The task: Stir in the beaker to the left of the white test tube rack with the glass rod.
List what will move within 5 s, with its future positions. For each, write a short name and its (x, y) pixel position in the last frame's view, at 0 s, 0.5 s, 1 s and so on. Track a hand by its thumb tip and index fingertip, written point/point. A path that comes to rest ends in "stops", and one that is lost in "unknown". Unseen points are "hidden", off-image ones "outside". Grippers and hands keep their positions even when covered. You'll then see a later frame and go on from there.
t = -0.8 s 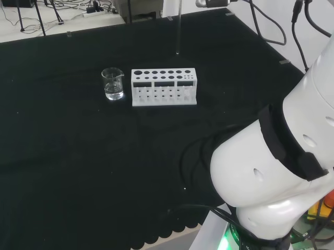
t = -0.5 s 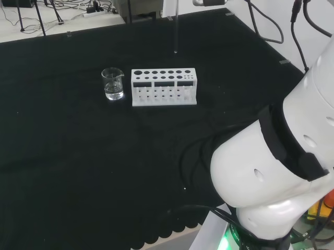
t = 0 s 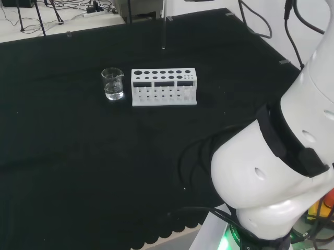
glass rod: (164, 13) (140, 19) (125, 24) (112, 30) (109, 36) (107, 45) (106, 58) (106, 63) (115, 56) (112, 57) (110, 58)
five-fingered robot hand: outside outside outside (110, 7)/(106, 3) (107, 12)/(103, 8) (105, 22)/(101, 17) (104, 36)/(101, 31) (104, 42)/(100, 37) (113, 33)/(110, 29) (111, 35)/(107, 30) (108, 36)/(104, 32)

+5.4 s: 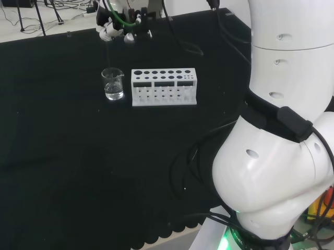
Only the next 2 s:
robot's hand: (113, 35) (117, 36) (111, 32) (124, 33) (110, 32)

